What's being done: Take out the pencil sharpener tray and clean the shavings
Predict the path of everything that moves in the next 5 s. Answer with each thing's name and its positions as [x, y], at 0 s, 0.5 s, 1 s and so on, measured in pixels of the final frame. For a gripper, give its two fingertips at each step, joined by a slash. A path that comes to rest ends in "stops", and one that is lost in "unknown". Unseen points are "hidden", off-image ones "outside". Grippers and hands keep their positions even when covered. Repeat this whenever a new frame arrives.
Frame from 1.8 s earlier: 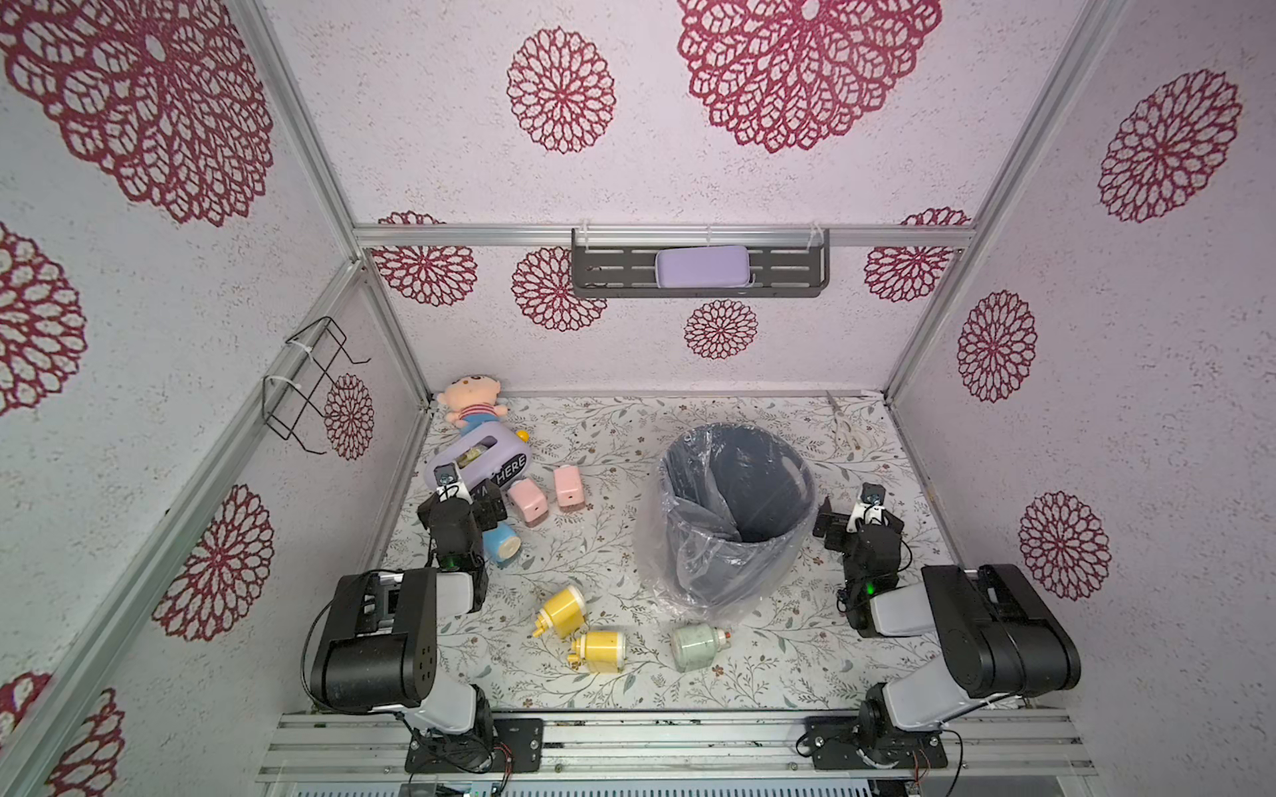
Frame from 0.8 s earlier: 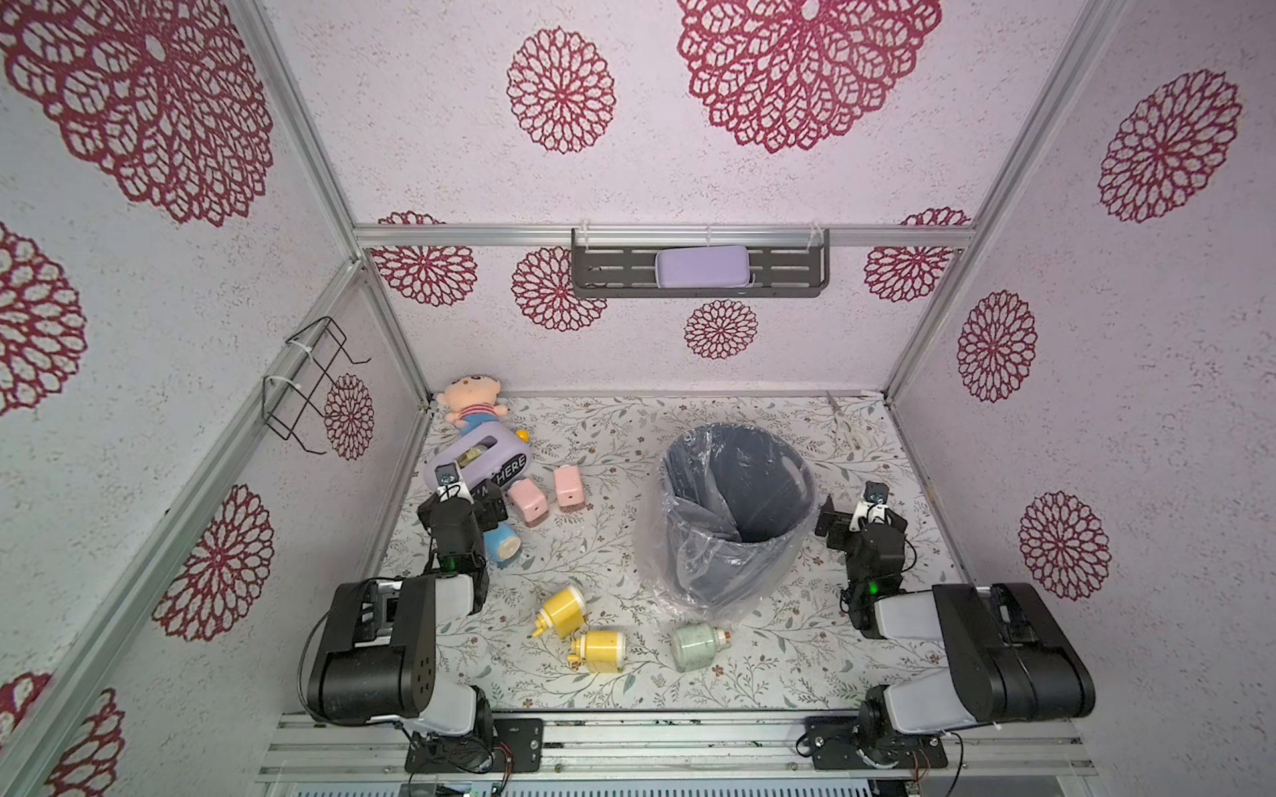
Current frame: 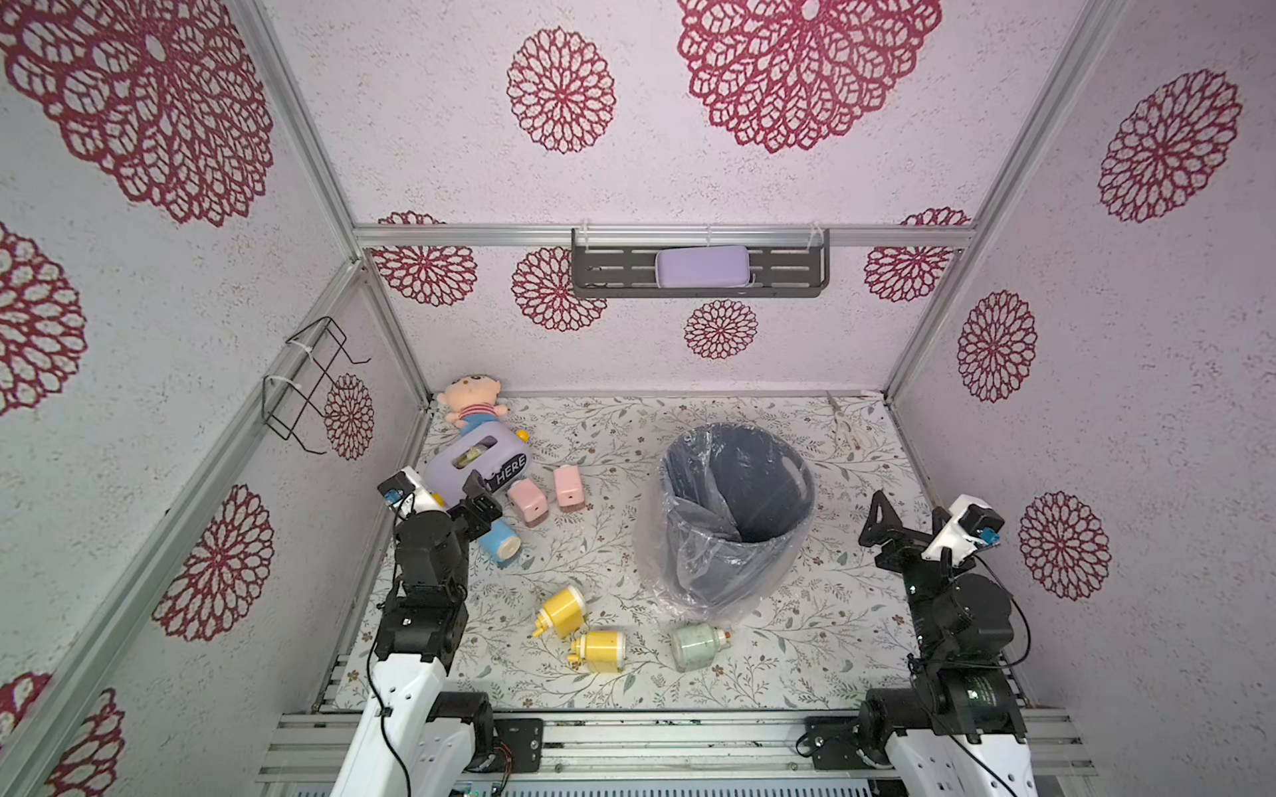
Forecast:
grey trash bin with plastic liner: [728, 518] [728, 518] [728, 518] [740, 513] [765, 493] [773, 467] [782, 440] [782, 440] [781, 437] [776, 418] [776, 418]
robot's left gripper: [430, 502]/[478, 474] [468, 524]/[505, 495] [559, 535]/[594, 517] [629, 539]/[668, 532] [668, 507]/[708, 501] [679, 472]/[719, 464] [657, 468]/[698, 462] [644, 499]/[690, 502] [653, 524]/[701, 536] [662, 566]/[708, 595] [674, 588]/[718, 622]
robot's right gripper: [873, 494]/[930, 510] [830, 523]/[873, 539] [806, 544]/[844, 551] [794, 561]/[826, 566] [792, 557]/[824, 567] [796, 529]/[834, 549] [799, 500]/[839, 521] [800, 526]/[842, 544] [775, 508]/[820, 525] [773, 489]/[816, 507] [785, 525]/[830, 543]

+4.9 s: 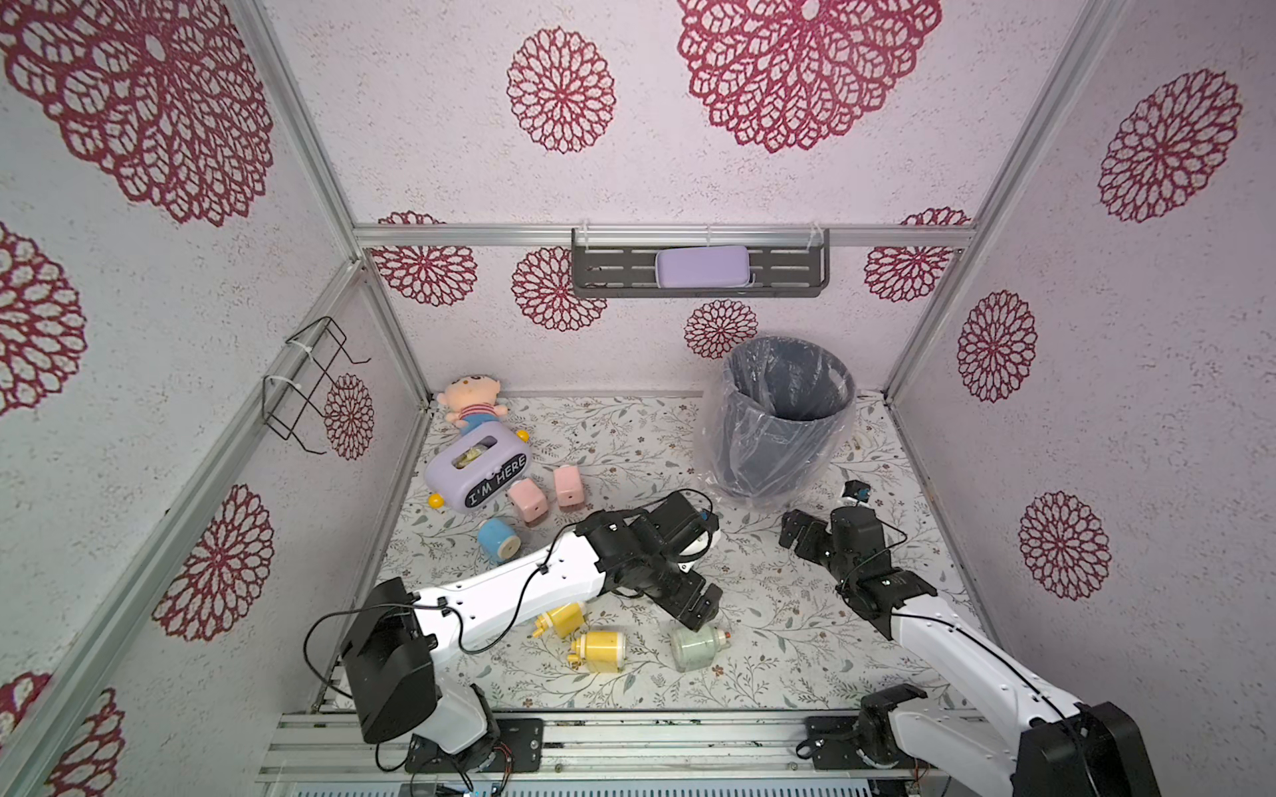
green pencil sharpener: [698, 646] [698, 646] [697, 644] [692, 640] [671, 593] [637, 552] [629, 549] [624, 535] [628, 524] stops
clear shavings tray: [694, 660] [694, 660] [692, 658] [683, 652] [666, 605] [638, 566] [633, 563] [633, 550] [640, 540] [647, 544] [649, 549]
robot's left gripper: [672, 584]/[716, 617] [681, 618]/[722, 659] [681, 629]/[716, 669] [684, 635]/[708, 661] [657, 581]/[687, 593] [620, 552]/[650, 547] [613, 556]/[638, 541] [607, 538]/[630, 518] [619, 534]/[642, 511] [629, 540]/[651, 517] [630, 544]/[653, 521]
robot's right gripper: [785, 519]/[830, 536] [790, 529]/[834, 549] [789, 528]/[832, 547] [790, 525]/[833, 544] [788, 527]/[830, 546] [783, 526]/[824, 543] [743, 540]/[789, 542] [736, 538]/[784, 534] [700, 559]/[736, 541] [662, 577]/[689, 547] [644, 567]/[667, 541]

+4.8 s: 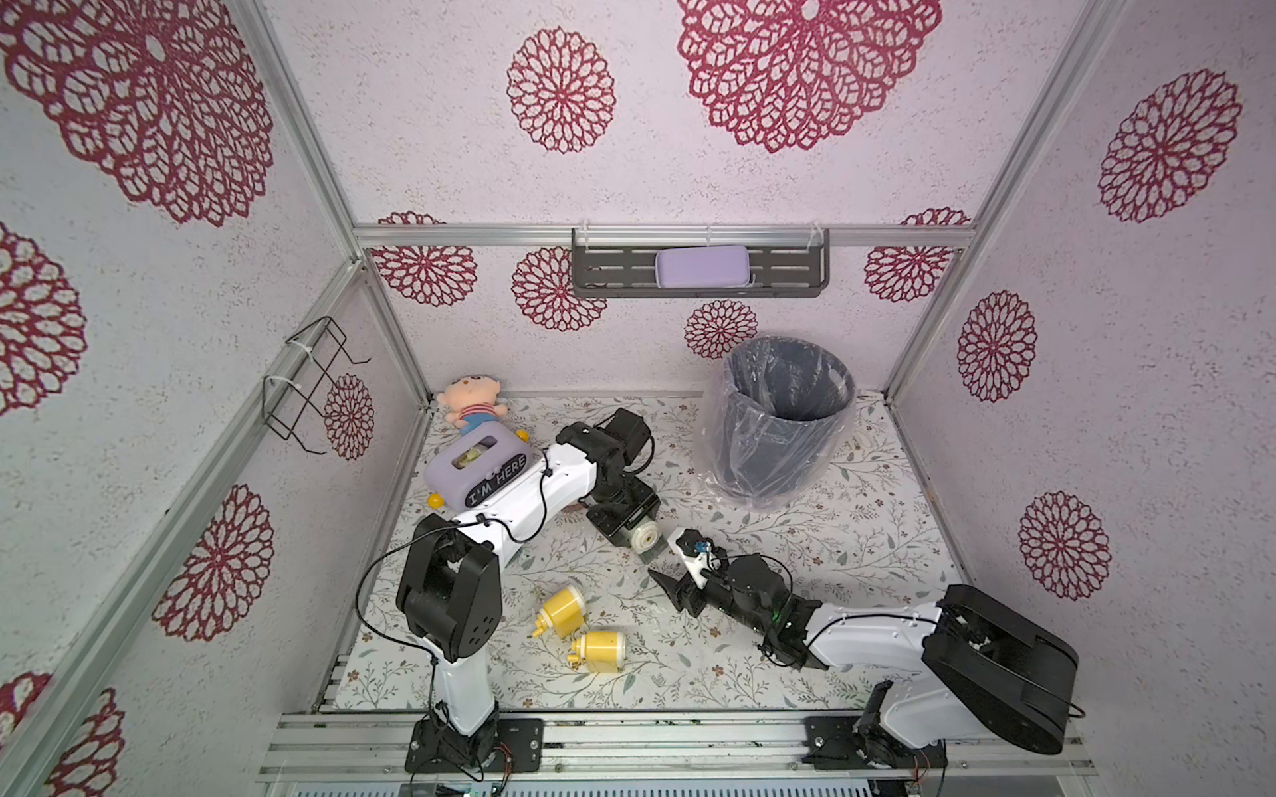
robot's right gripper: [649, 573]/[672, 545] [640, 568]/[665, 540] [641, 564]/[661, 540] [639, 567]/[659, 543] [641, 570]/[661, 546] [637, 574]/[662, 543] [624, 566]/[647, 540] [623, 561]/[644, 538] [625, 562]/[645, 539] [630, 566]/[651, 543] [634, 571]/[654, 548]

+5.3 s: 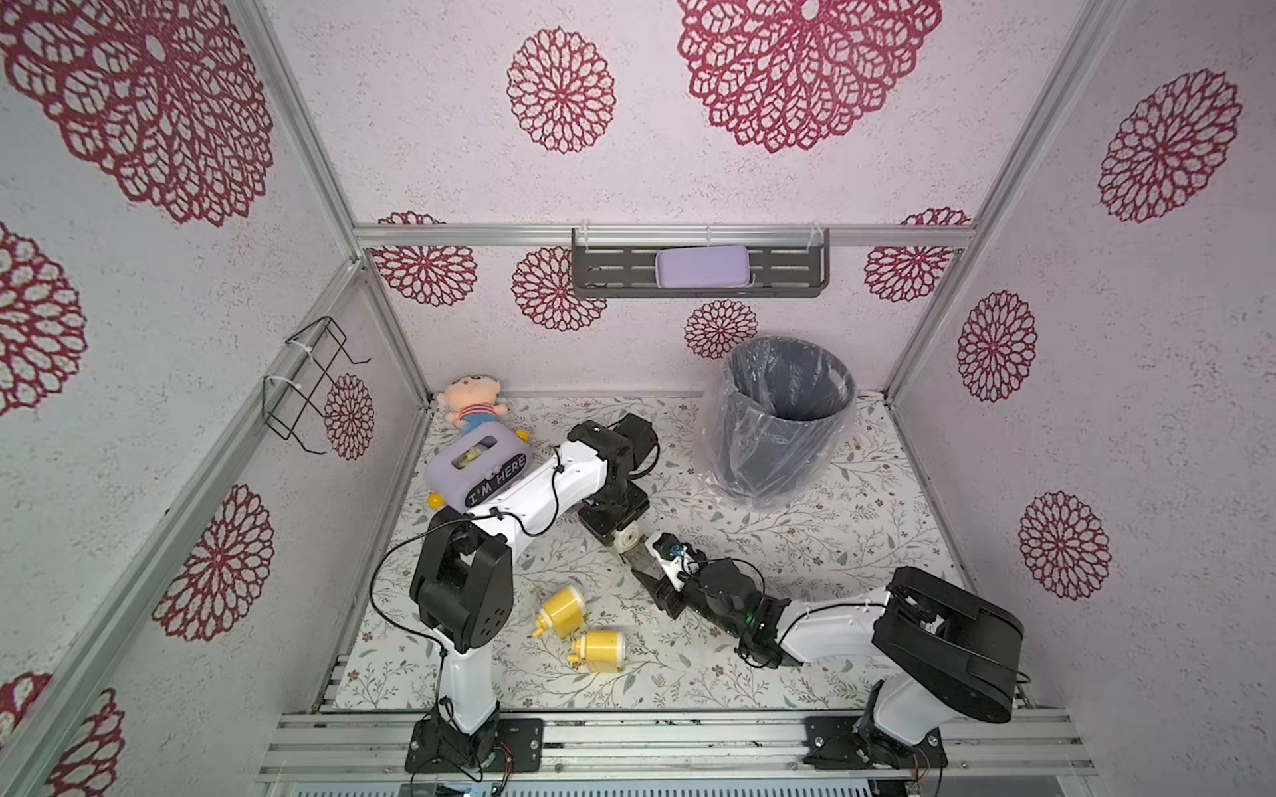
green pencil sharpener: [622, 532] [622, 532] [622, 532] [622, 532] [622, 532] [635, 515] [651, 494] [668, 479] stops
clear shavings tray: [638, 556] [636, 562] [634, 559] [634, 558] [634, 558] [661, 557] [695, 556] [711, 551] [717, 548] [722, 546] [734, 523]
robot's left gripper: [608, 542]/[630, 521] [607, 542]/[630, 521] [607, 542]/[630, 521] [607, 542]/[630, 521] [608, 541]/[631, 520] [609, 519]/[633, 501] [633, 500]/[658, 488] [655, 480]/[681, 473] [659, 478]/[685, 472] [656, 478]/[696, 468] [620, 470]/[671, 460]
robot's right gripper: [633, 572]/[654, 548] [626, 576]/[652, 546] [622, 567]/[647, 540] [623, 567]/[647, 541] [623, 561]/[643, 540] [646, 570]/[667, 548] [687, 571]/[711, 554] [703, 560]/[728, 548] [706, 558]/[732, 546] [708, 559]/[734, 549] [715, 541]/[742, 531]

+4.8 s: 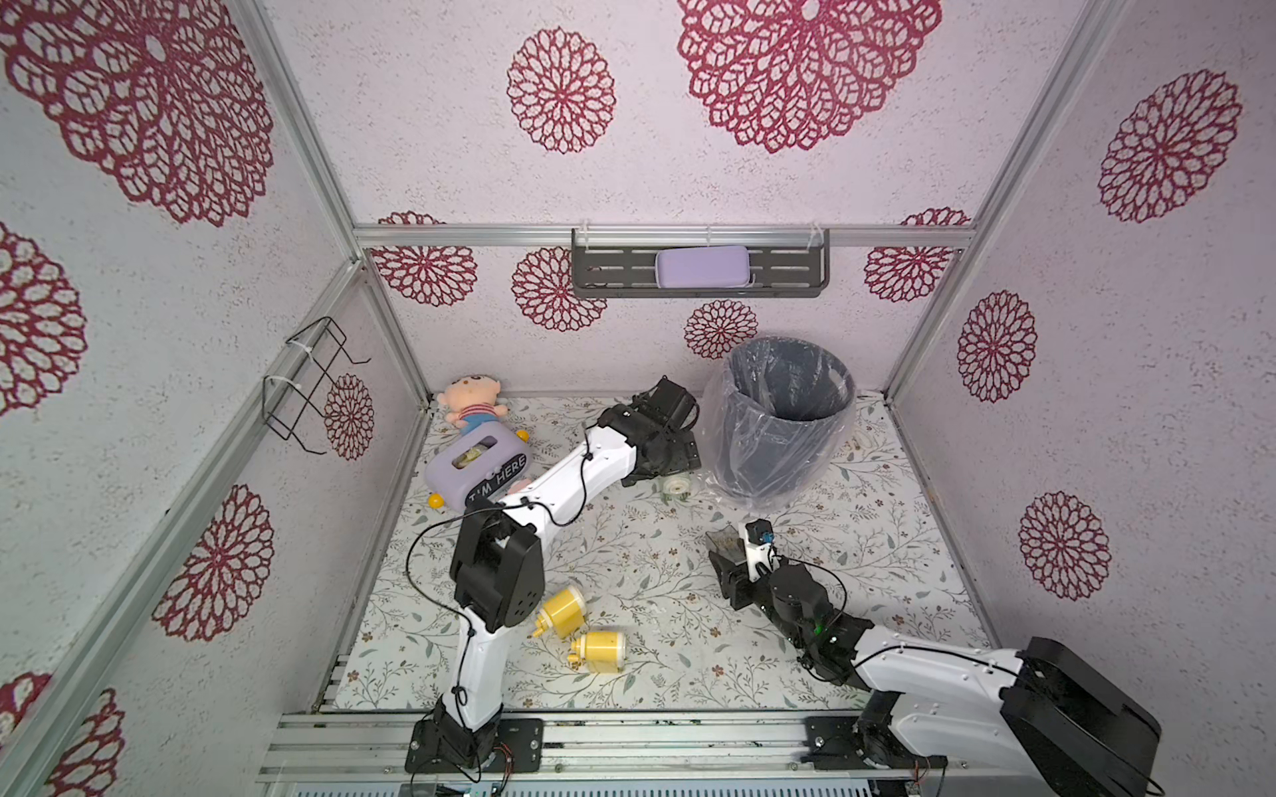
clear shavings tray: [726, 544] [748, 491] [762, 419] [770, 351] [790, 351] [803, 361] [799, 371] [801, 376] [798, 363] [794, 383] [795, 383]
robot's left gripper: [640, 471]/[688, 459] [597, 489]/[650, 484] [587, 499]/[639, 501] [589, 494]/[641, 498] [589, 496]/[641, 499] [592, 497]/[644, 501] [593, 497]/[644, 501] [595, 496]/[647, 500] stops
robot's right gripper: [712, 554]/[738, 543] [729, 495]/[759, 489] [750, 400]/[782, 403] [757, 343]/[782, 359] [767, 338]/[773, 368] [790, 339]/[780, 370] [791, 339]/[777, 369] [793, 364]/[778, 393] [798, 343]/[782, 373] [797, 351]/[780, 380] [802, 363]/[785, 392]

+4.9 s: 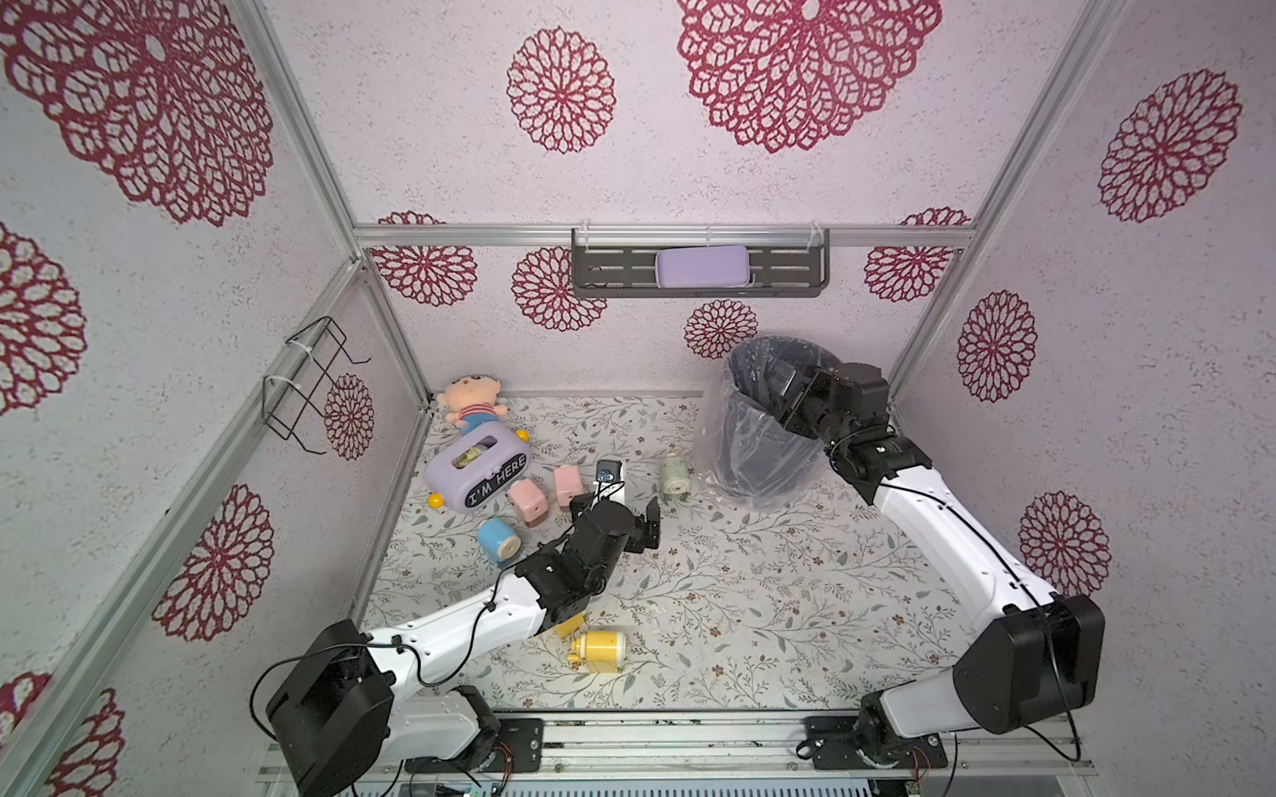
clear shavings tray: [795, 387] [791, 368] [786, 350] [795, 389] [807, 381] [805, 385] [766, 436] [726, 488] [712, 546] [688, 546] [672, 524]
robot's left gripper: [603, 494]/[656, 500] [603, 493]/[656, 500] [603, 493]/[655, 500] [603, 493]/[655, 500] [602, 493]/[655, 500] [603, 493]/[655, 500] [596, 490]/[649, 498] [581, 489]/[631, 490] [576, 489]/[625, 487] stops
robot's right gripper: [800, 365]/[782, 393] [802, 316]/[796, 350] [792, 319]/[784, 352] [792, 365]/[775, 395] [802, 350]/[784, 379] [804, 355]/[787, 385] [765, 333]/[772, 361] [712, 480]/[737, 485] [701, 551]/[728, 548] [678, 551]/[705, 545] [664, 528]/[691, 524]

